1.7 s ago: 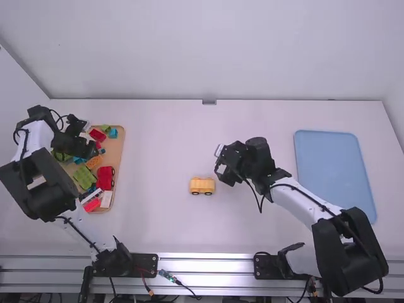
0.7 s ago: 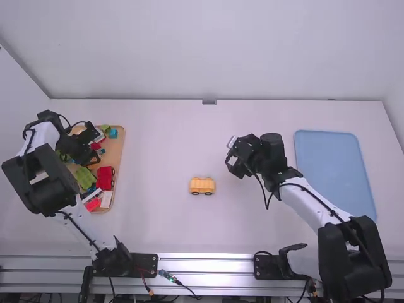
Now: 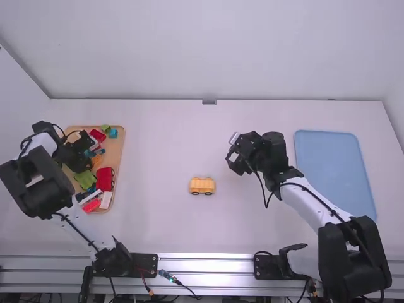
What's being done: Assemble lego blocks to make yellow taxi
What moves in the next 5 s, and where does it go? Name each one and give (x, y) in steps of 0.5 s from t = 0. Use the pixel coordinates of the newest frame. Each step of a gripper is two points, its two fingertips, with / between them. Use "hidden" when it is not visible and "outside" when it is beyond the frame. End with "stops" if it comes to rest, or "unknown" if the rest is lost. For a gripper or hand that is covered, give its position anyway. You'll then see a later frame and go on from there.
yellow roof block: (94, 162) (94, 162) (94, 161) (95, 160) (97, 152) (127, 131) (179, 138) (196, 145) (196, 139) (201, 138) (201, 140)
robot's left gripper: (83, 158)/(91, 166) (88, 158)/(95, 166) (91, 160)/(97, 168) (94, 161)/(97, 165) (93, 153)/(96, 157) (121, 129)/(123, 133) (183, 140)/(182, 146) (201, 147)/(200, 154) (198, 131)/(198, 137) (202, 140)/(202, 145) (203, 138)/(203, 145)
robot's right gripper: (226, 158)/(241, 136) (226, 158)/(241, 136) (226, 158)/(241, 136) (225, 158)/(240, 136) (222, 154)/(239, 133) (226, 145)/(243, 124) (227, 146)/(237, 122) (214, 155)/(218, 131) (215, 156)/(218, 133) (221, 152)/(226, 132) (217, 157)/(221, 135)

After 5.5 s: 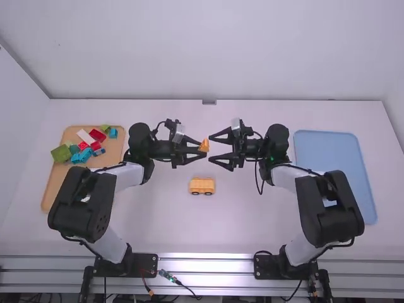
yellow roof block: (204, 146) (206, 148) (206, 149) (206, 149) (212, 151) (226, 155) (235, 168) (239, 182) (238, 186) stops
robot's left gripper: (205, 147)/(205, 153) (208, 149)/(208, 155) (208, 151)/(207, 157) (208, 149)/(208, 159) (205, 144)/(204, 166) (195, 147)/(202, 163) (181, 124)/(189, 144) (152, 116)/(162, 134) (153, 118)/(162, 136) (153, 118)/(162, 136) (155, 124)/(163, 143)
robot's right gripper: (210, 158)/(210, 138) (209, 155)/(208, 141) (206, 155)/(206, 142) (205, 150)/(205, 147) (215, 143)/(216, 138) (224, 153)/(227, 150) (236, 172)/(239, 166) (233, 181)/(234, 176) (235, 189)/(235, 184) (232, 195)/(234, 173) (228, 174)/(233, 149)

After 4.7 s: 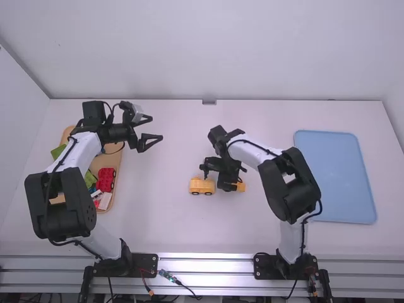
yellow roof block: (237, 186) (237, 186) (237, 186) (237, 186) (237, 186) (237, 186) (236, 185) (233, 185) (224, 182) (215, 179) (213, 179)
robot's left gripper: (153, 118)/(162, 137) (166, 135)/(172, 156) (193, 161)/(192, 187) (193, 167)/(194, 192) (196, 169)/(197, 193) (196, 169)/(197, 194) (196, 169)/(197, 194) (196, 171)/(197, 195) (198, 174)/(198, 197) (207, 174)/(207, 196) (205, 175)/(206, 197)
robot's right gripper: (228, 190)/(231, 168) (231, 176)/(237, 151) (237, 193)/(243, 169) (234, 192)/(241, 168) (235, 193)/(239, 173) (233, 192)/(236, 180) (235, 189)/(236, 181) (233, 189)/(234, 182) (223, 186)/(224, 179) (214, 185)/(215, 178) (213, 184)/(213, 177)

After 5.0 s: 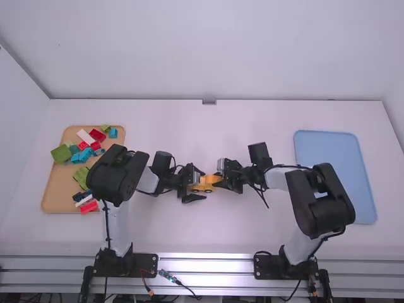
yellow roof block: (213, 179) (212, 178) (206, 179) (204, 179) stops
robot's left gripper: (205, 175)/(206, 197) (202, 178)/(203, 190) (202, 178)/(203, 191) (202, 178)/(203, 191) (201, 177)/(202, 189) (201, 177)/(202, 189) (201, 176)/(202, 189) (201, 176)/(202, 189) (201, 176)/(202, 188) (201, 176)/(202, 189) (202, 173)/(203, 195)
robot's right gripper: (213, 184)/(213, 177) (212, 184)/(212, 177) (206, 183)/(206, 177) (201, 184)/(202, 177) (199, 182)/(199, 176) (200, 183)/(200, 176) (200, 183)/(200, 176) (199, 182)/(200, 176) (200, 183)/(201, 175) (200, 184)/(202, 174) (208, 182)/(211, 162)

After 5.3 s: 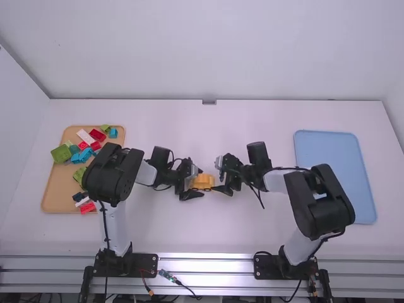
yellow wheeled car base: (201, 183) (201, 183) (201, 183) (208, 179) (244, 162) (283, 150) (324, 162) (329, 180) hidden (329, 179) (329, 179)
yellow roof block: (203, 179) (202, 179) (201, 179) (208, 175) (244, 158) (282, 147) (323, 155) hidden hidden (331, 176) (331, 176)
robot's left gripper: (202, 173)/(203, 195) (194, 169)/(194, 191) (176, 156)/(179, 179) (171, 159)/(173, 183) (178, 156)/(179, 182) (182, 139)/(194, 158) (157, 142)/(178, 144) (153, 136)/(175, 136) (152, 138)/(174, 137) (159, 133)/(183, 136) (155, 127)/(178, 130)
robot's right gripper: (211, 187)/(215, 163) (207, 192)/(211, 169) (197, 192)/(199, 170) (197, 188)/(199, 175) (217, 177)/(222, 166) (275, 154)/(288, 149) (317, 160)/(332, 163) (316, 168)/(341, 176) (311, 155)/(339, 160) (258, 146)/(284, 141) (254, 140)/(278, 136)

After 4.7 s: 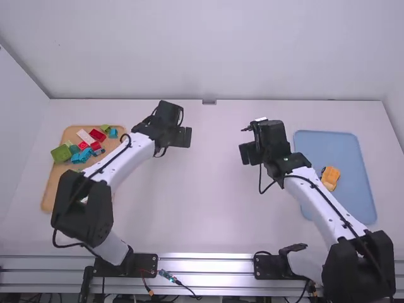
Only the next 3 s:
robot's left gripper: (162, 133)/(187, 136) (147, 127)/(167, 129) (128, 131)/(141, 132) (132, 159)/(135, 159) (135, 181)/(135, 181) (134, 181)/(134, 181) (131, 175)/(131, 175)
robot's right gripper: (245, 148)/(271, 140) (264, 140)/(286, 138) (282, 158)/(294, 158) (283, 181)/(285, 181) (286, 179)/(286, 179) (290, 175)/(290, 175) (290, 174)/(290, 174)

